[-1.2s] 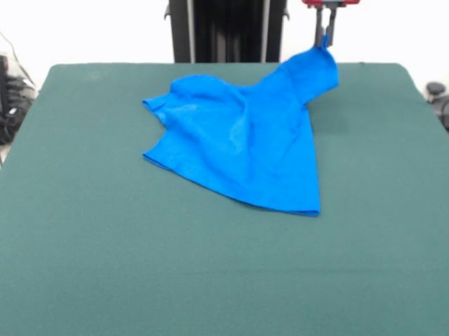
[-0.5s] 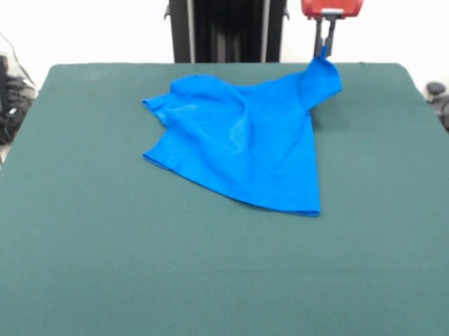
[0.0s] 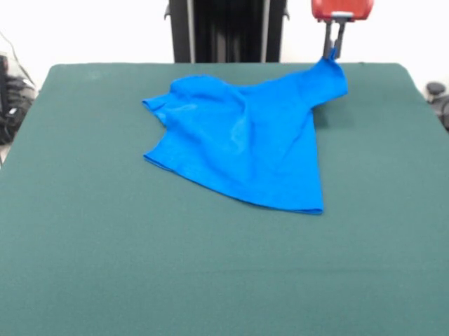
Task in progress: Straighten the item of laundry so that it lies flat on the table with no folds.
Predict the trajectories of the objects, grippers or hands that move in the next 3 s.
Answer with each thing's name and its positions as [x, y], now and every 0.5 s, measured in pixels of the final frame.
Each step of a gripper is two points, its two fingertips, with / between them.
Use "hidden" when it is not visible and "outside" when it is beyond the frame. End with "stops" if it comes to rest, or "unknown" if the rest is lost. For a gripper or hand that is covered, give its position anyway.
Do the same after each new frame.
blue t-shirt: [250, 138] [252, 137] [260, 134] [281, 125] [298, 123] [296, 128] [295, 129]
gripper: [335, 61]/[335, 61] [343, 61]/[343, 61] [360, 56]/[360, 56] [391, 43]/[391, 43] [415, 49]/[415, 49] [418, 75]/[395, 71] [407, 84]/[383, 79]

